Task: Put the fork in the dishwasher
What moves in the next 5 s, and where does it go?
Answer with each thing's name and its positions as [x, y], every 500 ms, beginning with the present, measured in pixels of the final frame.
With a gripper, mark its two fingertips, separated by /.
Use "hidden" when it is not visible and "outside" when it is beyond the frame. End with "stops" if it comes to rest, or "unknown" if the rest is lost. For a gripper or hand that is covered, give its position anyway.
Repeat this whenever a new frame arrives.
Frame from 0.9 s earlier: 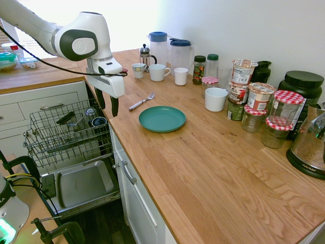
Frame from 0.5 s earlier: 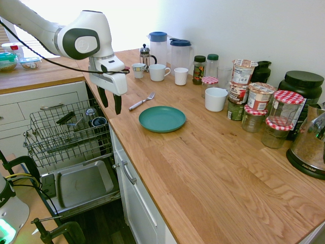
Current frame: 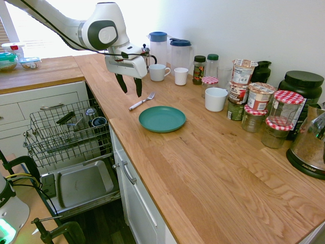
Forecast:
silver fork: [142, 102] [142, 102] [142, 102] [142, 102] [143, 102] [145, 102] [146, 102] [135, 86] [124, 81] [110, 86] [90, 95]
robot gripper with black fingers: [126, 93]/[139, 97] [130, 91]/[144, 94] [132, 95]/[145, 98] [134, 99]/[147, 103] [137, 101]/[147, 104] [140, 101]/[147, 104] [144, 102]/[147, 104] [132, 85]/[135, 88] [121, 80]/[124, 83] [107, 86]/[109, 88] [88, 94]/[90, 97]

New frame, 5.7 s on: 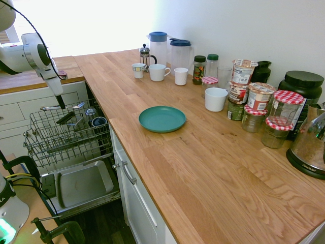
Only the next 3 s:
silver fork: [63, 107] [60, 117] [63, 129] [67, 140] [68, 143] [68, 145] [69, 147]
robot gripper with black fingers: [62, 106]/[64, 109] [58, 116]/[60, 119] [62, 128]/[63, 130] [65, 139]/[67, 141] stops

